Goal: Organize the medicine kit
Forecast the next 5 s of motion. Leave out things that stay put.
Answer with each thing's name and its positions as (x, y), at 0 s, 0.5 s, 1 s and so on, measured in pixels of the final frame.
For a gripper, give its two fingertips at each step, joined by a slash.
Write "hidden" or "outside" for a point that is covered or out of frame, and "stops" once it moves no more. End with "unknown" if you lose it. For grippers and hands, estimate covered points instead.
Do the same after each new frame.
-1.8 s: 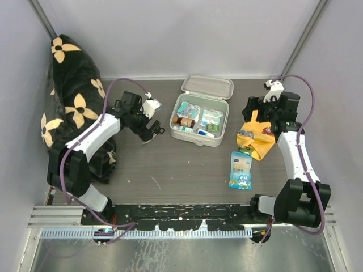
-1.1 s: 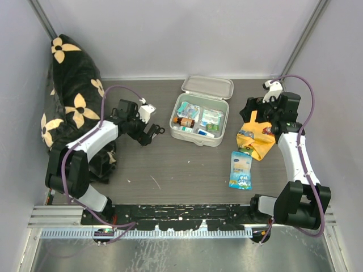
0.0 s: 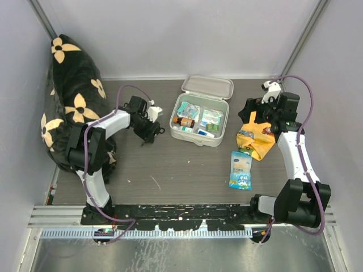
black-handled scissors: (154, 135) (154, 135) (154, 135) (153, 136) (149, 137) (149, 132) (155, 130) (161, 128) (165, 128) (165, 129) (168, 129)
robot's left gripper: (147, 136)/(153, 141) (147, 138)/(152, 142) (148, 139)/(149, 141) (146, 140)/(148, 142) (142, 143)/(143, 145) (142, 138)/(143, 139) (144, 135)/(146, 136) (153, 134)/(154, 136) (157, 135)/(158, 137) (158, 135)/(159, 137) (156, 133)/(159, 139)
robot's right gripper: (239, 114)/(257, 110) (239, 114)/(256, 111) (238, 114)/(255, 111) (238, 114)/(255, 111) (237, 115)/(254, 111) (236, 115)/(252, 111) (225, 117)/(237, 113) (189, 124)/(196, 122) (173, 124)/(177, 125) (170, 126)/(171, 126) (173, 127)/(173, 127)

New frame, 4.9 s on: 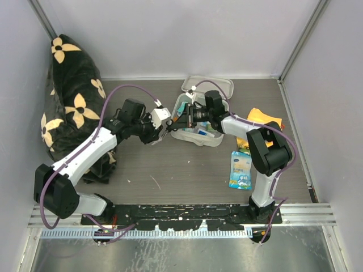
black-handled scissors: (164, 132) (195, 108) (204, 106) (205, 114) (201, 109) (199, 113) (200, 116) (200, 117) (203, 124) stops
robot's left gripper: (157, 135)/(159, 138) (149, 124)/(158, 141) (148, 124)/(158, 141) (147, 124)/(158, 141) (147, 124)/(157, 142) (146, 125)/(157, 142) (146, 124)/(157, 142) (145, 124)/(156, 142) (144, 123)/(155, 141) (139, 120)/(153, 136) (139, 120)/(153, 136)
robot's right gripper: (172, 127)/(172, 127) (197, 105)/(197, 105) (210, 103)/(210, 104) (211, 113)/(212, 114) (205, 109)/(205, 110) (204, 113)/(204, 113) (204, 115)/(205, 116) (205, 113)/(209, 116) (210, 112)/(215, 115) (213, 111)/(224, 111) (219, 123)/(232, 118)

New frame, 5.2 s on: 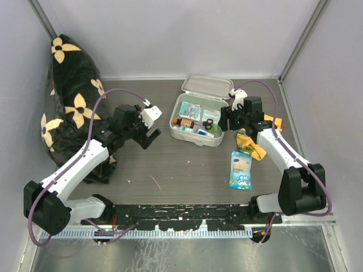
black-handled scissors: (204, 124) (203, 129) (202, 135) (202, 138) (203, 138) (200, 139) (193, 140) (187, 139) (187, 145) (189, 147) (190, 146)
grey medicine case with lid: (201, 112) (204, 116) (207, 120) (209, 123) (210, 123) (205, 124) (196, 125) (184, 126) (176, 135) (178, 138) (179, 137)
robot's left gripper: (140, 122)/(154, 138) (140, 123)/(154, 139) (141, 123)/(154, 139) (141, 123)/(154, 139) (155, 120)/(166, 136) (170, 115)/(180, 122) (165, 128)/(167, 130) (153, 146)/(158, 149) (165, 168)/(169, 174) (165, 156)/(171, 170) (164, 135)/(171, 153)
robot's right gripper: (218, 124)/(231, 120) (213, 131)/(223, 127) (205, 146)/(211, 141) (206, 154)/(213, 145) (223, 148)/(233, 139) (226, 147)/(237, 139) (217, 150)/(228, 144) (206, 136)/(214, 132) (206, 133)/(213, 128) (220, 138)/(230, 130) (239, 167)/(250, 155)

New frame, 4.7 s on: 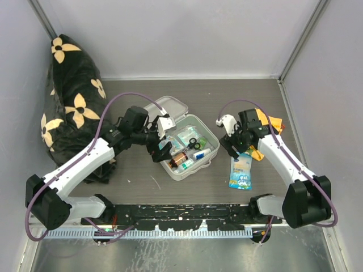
blue plastic packet: (240, 171) (240, 171) (240, 169) (239, 162) (237, 157) (237, 158) (229, 147) (219, 132) (209, 116) (202, 116) (198, 118)
robot's left gripper: (166, 139)/(172, 157) (163, 133)/(171, 152) (162, 132)/(170, 151) (162, 130)/(170, 149) (160, 129)/(169, 148) (160, 128)/(169, 148) (159, 127)/(168, 147) (164, 123)/(176, 140) (183, 108)/(196, 118) (188, 107)/(198, 110) (190, 107)/(197, 109)
robot's right gripper: (230, 154)/(240, 143) (241, 174)/(253, 163) (242, 178)/(252, 169) (244, 170)/(248, 162) (237, 163)/(246, 150) (231, 167)/(243, 157) (238, 164)/(246, 157) (239, 148)/(246, 142) (211, 123)/(217, 117) (196, 123)/(202, 117) (193, 128)/(199, 121)

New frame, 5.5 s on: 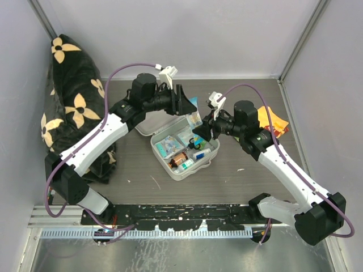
blue plastic packet: (195, 121) (193, 124) (187, 129) (182, 136) (178, 143) (178, 144) (183, 142) (186, 142) (188, 141) stops
robot's left gripper: (190, 107)/(196, 108) (192, 111)/(193, 111) (188, 117)/(188, 118) (182, 129)/(182, 129) (181, 136)/(182, 137) (180, 137)/(180, 139) (172, 125)/(175, 143) (132, 115)/(148, 118) (133, 131)/(147, 123) (134, 135)/(147, 124) (141, 132)/(152, 121)
robot's right gripper: (193, 130)/(198, 123) (192, 132)/(199, 123) (196, 137)/(206, 118) (190, 141)/(192, 120) (183, 141)/(182, 126) (182, 138)/(182, 135) (188, 137)/(188, 137) (193, 139)/(193, 138) stops

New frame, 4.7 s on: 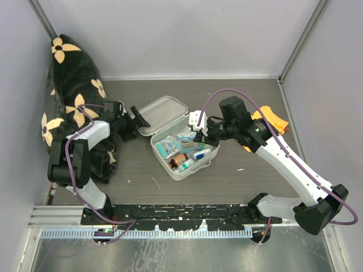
grey medicine case with lid: (179, 137) (179, 136) (179, 132) (179, 125) (180, 124) (180, 125) (182, 126) (183, 130) (183, 138) (182, 141) (182, 142)
blue plastic packet: (189, 143) (189, 142) (190, 141) (188, 135) (186, 119) (185, 110) (186, 108) (187, 112) (181, 108) (176, 108) (175, 111)
robot's left gripper: (136, 136)/(149, 125) (142, 127)/(152, 116) (145, 119)/(151, 110) (147, 109)/(151, 103) (147, 101)/(153, 98) (151, 93)/(156, 94) (156, 96)/(159, 97) (157, 104)/(158, 105) (156, 116)/(157, 117) stops
robot's right gripper: (193, 140)/(194, 140) (194, 140)/(194, 139) (195, 139)/(195, 139) (193, 133)/(193, 133) (189, 113)/(190, 112) (190, 109)/(190, 109) (190, 105)/(190, 105) (192, 109)/(192, 109) (189, 105)/(189, 104) (182, 105)/(182, 105) (179, 105)/(179, 105)

